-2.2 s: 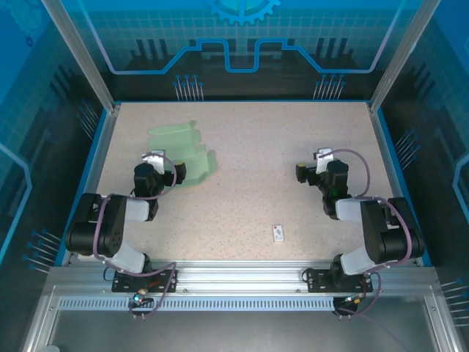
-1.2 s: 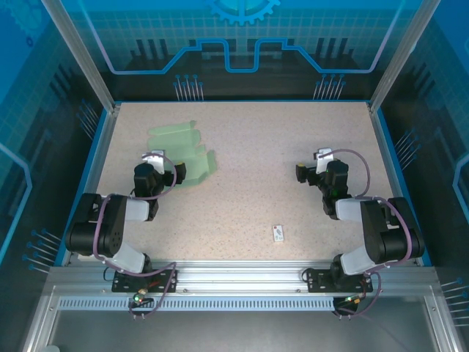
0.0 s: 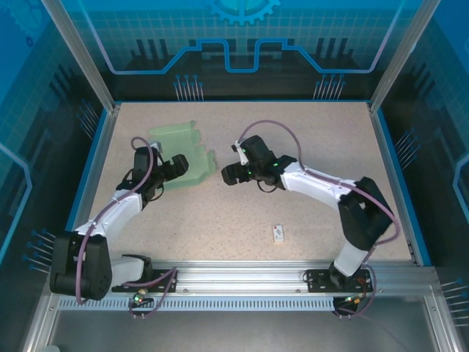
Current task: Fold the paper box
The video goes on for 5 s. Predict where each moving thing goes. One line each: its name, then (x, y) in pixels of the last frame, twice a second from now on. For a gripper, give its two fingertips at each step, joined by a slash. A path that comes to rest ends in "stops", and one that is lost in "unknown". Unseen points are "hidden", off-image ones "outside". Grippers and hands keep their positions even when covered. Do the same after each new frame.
light green paper box: (178, 155) (180, 161) (182, 167) (223, 167) (232, 170) (231, 171) (230, 170) (229, 170) (224, 171) (220, 172) (219, 170)
robot's left gripper: (162, 169)/(182, 161) (156, 171)/(176, 160) (158, 166)/(177, 156) (196, 151)/(216, 151) (228, 130)/(239, 149) (241, 134)/(243, 152) (241, 143)/(241, 151) (242, 147)/(242, 147) (237, 145)/(237, 145) (226, 144)/(226, 144) (225, 144)/(225, 144)
robot's right gripper: (226, 174)/(245, 167) (210, 166)/(220, 164) (211, 164)/(212, 164) (264, 152)/(264, 151) (267, 151)/(267, 151) (266, 151)/(266, 151) (266, 151)/(266, 150) (267, 150)/(267, 150) (274, 147)/(286, 135) (262, 171)/(275, 163) (254, 168)/(265, 164)

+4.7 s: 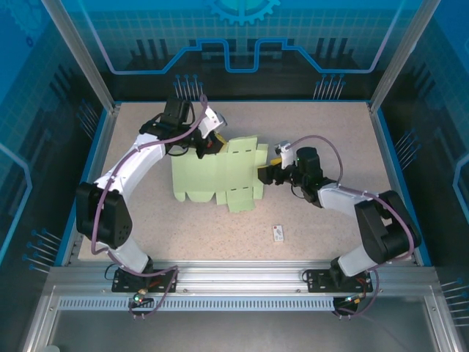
light green paper box: (219, 172) (219, 169) (218, 167) (220, 171) (223, 177) (226, 182) (226, 181) (227, 181) (229, 180) (233, 186) (234, 185)
robot's left gripper: (225, 145)/(225, 145) (225, 143)/(225, 143) (224, 142)/(224, 142) (218, 144)/(221, 147) (220, 141)/(226, 153) (233, 145)/(234, 149) (232, 148)/(232, 149) (232, 148)/(232, 149) (232, 148)/(232, 148) (230, 144)/(232, 152) (220, 144)/(225, 159)
robot's right gripper: (258, 169)/(270, 162) (256, 170)/(262, 167) (257, 168)/(257, 168) (263, 176)/(263, 176) (266, 179)/(266, 179) (264, 177)/(264, 177) (260, 173)/(262, 171) (260, 170)/(262, 168) (261, 164)/(261, 163) (265, 170)/(265, 169) (266, 164)/(267, 164)

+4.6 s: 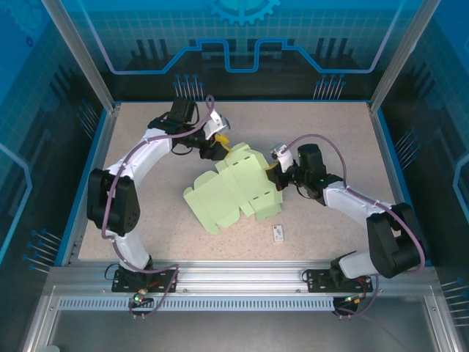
light green paper box: (234, 188) (234, 184) (234, 180) (234, 176) (232, 172) (239, 169) (239, 179) (240, 184) (240, 186) stops
robot's left gripper: (228, 143)/(231, 153) (220, 143)/(225, 158) (225, 148)/(227, 155) (226, 151)/(227, 152) (224, 148)/(225, 148) (220, 143)/(224, 147) (205, 141)/(215, 145) (233, 175)/(241, 178) (241, 185)/(248, 188) stops
robot's right gripper: (266, 170)/(266, 170) (266, 164)/(266, 164) (264, 165)/(264, 165) (265, 159)/(265, 159) (263, 151)/(263, 150) (268, 152)/(268, 152) (268, 158)/(268, 158) (267, 165)/(267, 165) (267, 166)/(267, 166) (264, 166)/(265, 166) (260, 166)/(260, 166)

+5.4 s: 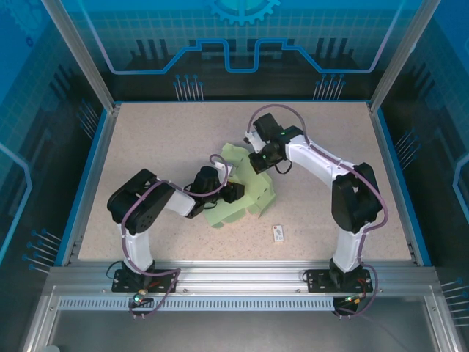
robot's left gripper: (238, 185)/(245, 188) (238, 186)/(244, 188) (237, 186)/(244, 188) (232, 181)/(242, 184) (210, 173)/(221, 174) (216, 176)/(227, 178) (224, 165)/(237, 169) (220, 163)/(233, 167) (229, 169)/(238, 173) (235, 173)/(245, 178) (228, 162)/(239, 166)
robot's right gripper: (255, 167)/(255, 166) (249, 168)/(250, 168) (248, 168)/(248, 168) (255, 159)/(255, 159) (260, 158)/(260, 158) (261, 157)/(261, 157) (261, 159)/(261, 158) (260, 160)/(260, 160) stops

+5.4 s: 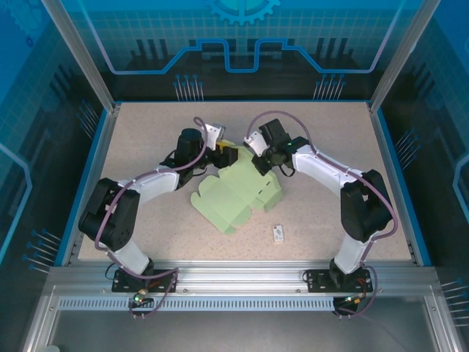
light green paper box: (236, 189) (237, 187) (239, 185) (240, 183) (245, 187) (244, 189) (246, 190) (249, 192) stops
robot's left gripper: (228, 147)/(238, 151) (236, 148)/(243, 151) (240, 153)/(246, 156) (225, 152)/(234, 156) (187, 151)/(199, 150) (192, 158)/(203, 156) (210, 161)/(219, 160) (217, 168)/(226, 168) (219, 168)/(228, 169) (221, 166)/(230, 167) (225, 164)/(232, 166)

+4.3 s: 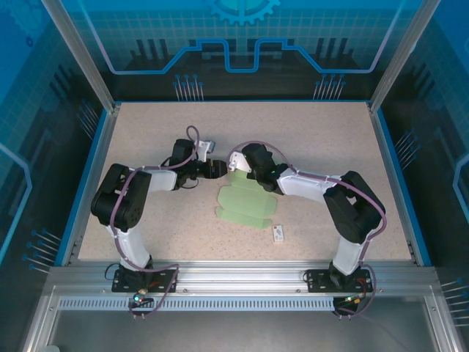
robot's left gripper: (220, 167)/(229, 168) (223, 164)/(231, 166) (226, 166)/(234, 168) (228, 165)/(235, 167) (230, 163)/(237, 165) (232, 162)/(238, 164) (232, 161)/(238, 165) (230, 166)/(237, 171) (229, 167)/(236, 172) (220, 159)/(228, 164) (216, 160)/(224, 162)

